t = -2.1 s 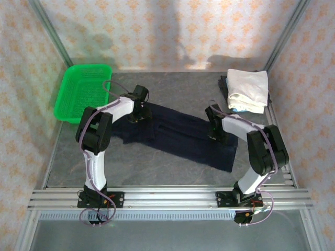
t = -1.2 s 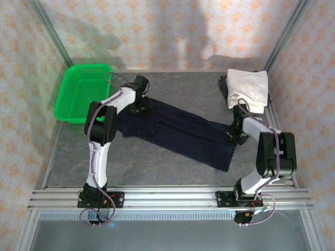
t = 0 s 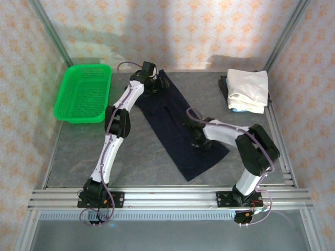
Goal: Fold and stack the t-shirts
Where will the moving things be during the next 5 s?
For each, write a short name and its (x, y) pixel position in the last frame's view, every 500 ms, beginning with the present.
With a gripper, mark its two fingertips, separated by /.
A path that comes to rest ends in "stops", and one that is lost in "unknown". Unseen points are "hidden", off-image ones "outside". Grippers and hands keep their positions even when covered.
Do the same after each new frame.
navy t-shirt: (179, 125) (170, 133) (169, 132) (167, 130) (166, 124) (164, 119) (162, 113) (160, 110) stops
left gripper: (167, 88)/(165, 79) (176, 79)/(175, 72) (174, 132)/(173, 126) (172, 185)/(171, 180) (163, 173)/(163, 169) (155, 161)/(155, 158) (146, 150)/(147, 147) (146, 120)/(146, 118) (146, 114)/(146, 111) (144, 108)/(143, 105) (137, 110)/(136, 103)
right gripper: (194, 145)/(198, 146) (177, 150)/(177, 147) (188, 160)/(188, 157) (199, 170)/(199, 167) (195, 158)/(195, 155) (190, 145)/(191, 142) (186, 132)/(186, 129) (176, 107)/(177, 104) (179, 111)/(179, 107) (167, 123)/(167, 119) (166, 112)/(166, 108)

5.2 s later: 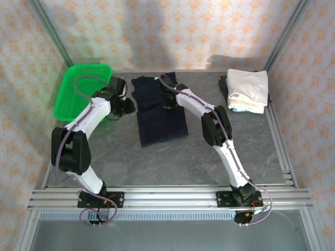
left gripper: (135, 111)/(132, 103) (142, 138)/(139, 129) (148, 142)/(145, 134) (147, 142)/(144, 135) (146, 142)/(144, 135) (144, 142)/(143, 140) (141, 141)/(140, 137) (139, 128)/(138, 124) (138, 107)/(137, 103) (140, 93)/(138, 89) (149, 92)/(146, 86)
right gripper: (165, 107)/(165, 103) (180, 116)/(182, 109) (184, 134)/(186, 127) (183, 136)/(185, 128) (179, 136)/(181, 129) (180, 137)/(180, 134) (183, 136)/(183, 133) (182, 122)/(183, 119) (177, 100)/(178, 97) (174, 88)/(176, 85) (171, 93)/(173, 88)

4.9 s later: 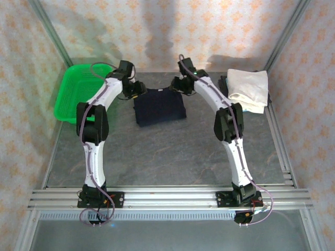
navy t-shirt: (160, 106) (160, 108) (163, 124) (167, 127) (169, 128) (169, 128) (172, 134) (175, 138) (181, 141) (182, 143) (183, 144)
left gripper: (147, 92)/(143, 85) (159, 94)/(157, 87) (158, 99)/(157, 91) (156, 122)/(155, 113) (158, 143)/(158, 136) (154, 141)/(155, 133) (155, 138)/(156, 129) (163, 159)/(165, 150) (168, 157)/(169, 148) (176, 149)/(179, 139) (179, 148)/(183, 138)
right gripper: (170, 88)/(173, 83) (173, 112)/(174, 108) (173, 128)/(173, 125) (178, 118)/(178, 114) (179, 122)/(179, 118) (182, 131)/(182, 127) (186, 141)/(186, 137) (189, 147)/(190, 143) (195, 151)/(196, 147) (202, 146)/(204, 141) (203, 141)/(206, 135)

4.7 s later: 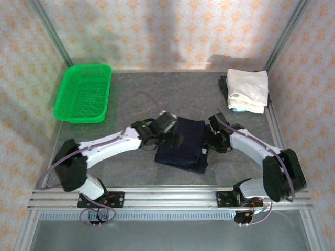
navy t-shirt: (183, 144) (183, 144) (183, 144) (183, 144) (183, 144) (182, 138) (194, 125) (219, 99) (240, 79) (242, 85) (245, 87)
left gripper: (179, 146)/(183, 136) (180, 149)/(183, 140) (178, 148)/(181, 138) (173, 147)/(175, 138) (173, 146)/(175, 136) (167, 143)/(168, 134) (153, 139)/(153, 130) (148, 138)/(148, 129) (144, 138)/(143, 128) stops
right gripper: (205, 144)/(207, 139) (201, 139)/(205, 132) (194, 143)/(198, 136) (195, 146)/(198, 140) (197, 146)/(198, 144) (193, 136)/(194, 134) (195, 120)/(195, 118) (217, 89)/(218, 87) (238, 66)/(240, 64) (252, 79)/(253, 76) (256, 85)/(258, 82)

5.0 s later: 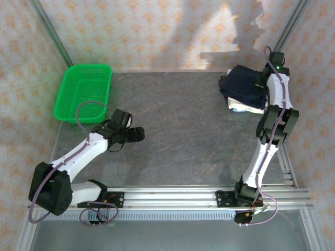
left gripper: (144, 138)/(143, 129) (170, 120)/(171, 111) (190, 115)/(193, 105) (184, 123)/(187, 113) (181, 126)/(184, 117) (177, 125)/(179, 116) (173, 125)/(175, 115) (172, 126)/(174, 116) (171, 125)/(172, 115) (166, 126)/(167, 116) (161, 126)/(161, 117)
right gripper: (256, 85)/(258, 82) (255, 87)/(258, 83) (264, 95)/(265, 89) (264, 89)/(266, 85) (264, 79)/(266, 76) (263, 75)/(265, 71) (263, 75)/(265, 72) (264, 84)/(266, 81) (262, 89)/(263, 86) (253, 89)/(254, 85) (252, 90)/(253, 87)

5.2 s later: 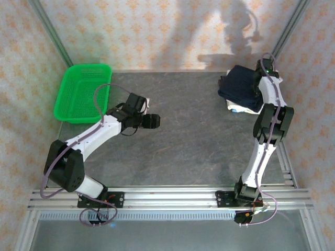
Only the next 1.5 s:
left gripper: (159, 126)/(160, 117) (144, 126)/(144, 117) (129, 127)/(127, 117) (120, 127)/(118, 117)
right gripper: (254, 93)/(255, 88) (240, 105)/(241, 99) (226, 118)/(228, 111) (218, 126)/(219, 117)

